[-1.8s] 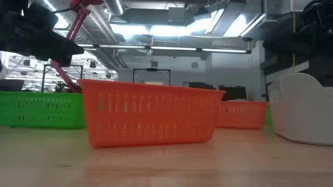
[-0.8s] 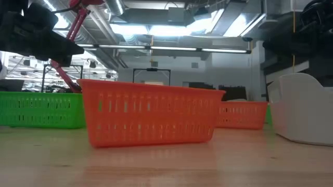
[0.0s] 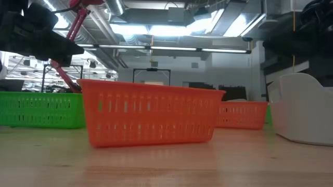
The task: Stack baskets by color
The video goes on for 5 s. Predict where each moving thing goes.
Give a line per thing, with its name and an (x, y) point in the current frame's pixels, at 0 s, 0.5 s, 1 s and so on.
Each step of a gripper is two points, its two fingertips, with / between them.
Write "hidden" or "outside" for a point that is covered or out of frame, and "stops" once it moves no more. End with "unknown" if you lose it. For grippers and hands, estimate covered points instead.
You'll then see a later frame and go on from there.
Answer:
robot's left gripper: (82, 50)/(82, 50) (83, 48)/(83, 48) (87, 20)/(87, 20) (82, 19)/(82, 19) (84, 33)/(84, 33) (85, 36)/(85, 36) (90, 45)/(90, 45) (90, 45)/(90, 45) (90, 49)/(90, 49) stops
robot's right gripper: (268, 41)/(262, 45) (292, 28)/(279, 38) (297, 25)/(283, 35) (284, 36)/(274, 46) outside/(258, 6) (286, 12)/(285, 18) (310, 49)/(310, 54) (291, 78)/(291, 78) (305, 94)/(300, 94) (320, 103)/(314, 103) (299, 101)/(296, 100)

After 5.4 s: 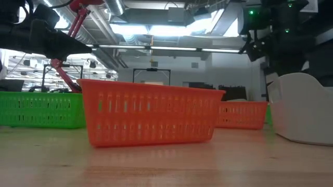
green plastic basket: (296, 114) (296, 114) (296, 114) (296, 113) (297, 109) (281, 86) (208, 57) (207, 75) (205, 92) (205, 97) (204, 99)
robot's right gripper: (285, 93)/(283, 93) (282, 91)/(280, 93) (300, 103)/(296, 104) (303, 118)/(299, 117) (295, 120)/(295, 120) (269, 87)/(269, 87) (192, 47)/(192, 47) (194, 80)/(194, 80) (197, 94)/(197, 94) stops

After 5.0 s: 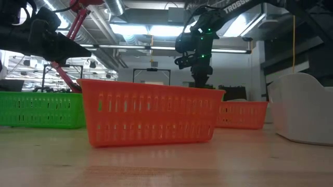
green plastic basket: (204, 99) (204, 100) (204, 101) hidden hidden hidden hidden hidden hidden (206, 112) (206, 112)
orange plastic basket: (237, 115) (237, 115) (237, 115) (237, 115) (237, 115) (237, 115) (237, 115) (237, 115) (215, 98) (180, 68) (149, 37)
robot's right gripper: (195, 94)/(195, 93) (197, 94)/(197, 92) (196, 101)/(197, 99) (197, 97)/(198, 95) (221, 79)/(220, 81) (251, 88)/(249, 90) (224, 99)/(223, 98) (225, 103)/(225, 102) (224, 109)/(224, 109) (179, 24)/(179, 24) (158, 29)/(158, 29)

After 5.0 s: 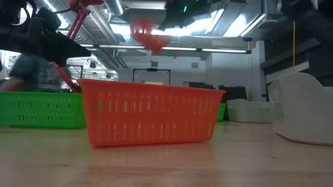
orange plastic basket: (149, 37) (162, 86) hidden hidden hidden hidden hidden hidden hidden hidden hidden
robot's right gripper: (158, 29)/(158, 29) (164, 79)/(164, 79) (166, 81)/(166, 81) (163, 80)/(163, 81) (164, 84)/(165, 83) (156, 94)/(157, 93) (162, 87)/(162, 87) (172, 99)/(172, 100) (161, 108)/(162, 108) (151, 103)/(151, 103) (148, 101)/(149, 101)

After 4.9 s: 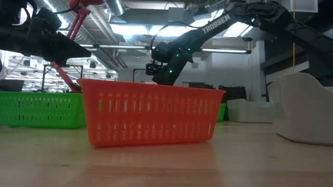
orange plastic basket: (150, 114) (150, 114) (150, 114) (150, 114) (150, 114) (150, 114) (150, 114) (150, 114) (138, 107) (152, 111) (155, 112)
robot's left gripper: (89, 54)/(89, 54) (89, 54)/(89, 54) (89, 57)/(89, 57) (77, 69)/(77, 69) (114, 100)/(114, 100) (119, 79)/(119, 79) (115, 68)/(115, 68) (130, 92)/(130, 92) (157, 113)/(157, 113) (155, 108)/(155, 108) (165, 55)/(165, 55)
robot's right gripper: (150, 102)/(150, 102) (155, 87)/(156, 87) (206, 53)/(207, 54) (248, 44)/(248, 45) (257, 48)/(257, 49) stops

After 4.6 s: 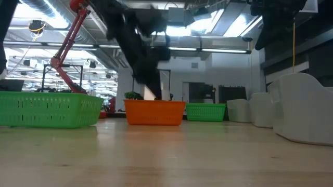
orange plastic basket: (155, 112) (155, 112) (155, 112) (155, 112) (160, 80) (159, 67) (156, 82) (156, 91) (156, 94) (156, 98) (156, 106)
robot's left gripper: (160, 97)/(160, 97) (164, 58)/(164, 57) (159, 87)/(159, 87) (152, 115)/(152, 117) (160, 77)/(160, 78) (154, 73)/(154, 73) (155, 89)/(155, 89) (153, 94)/(153, 94) (155, 94)/(155, 94) (153, 95)/(153, 95) (157, 91)/(157, 91)
robot's right gripper: (255, 49)/(255, 50) (256, 49)/(256, 50) (256, 49)/(256, 50) (256, 51)/(257, 52) (254, 54)/(254, 55) stops

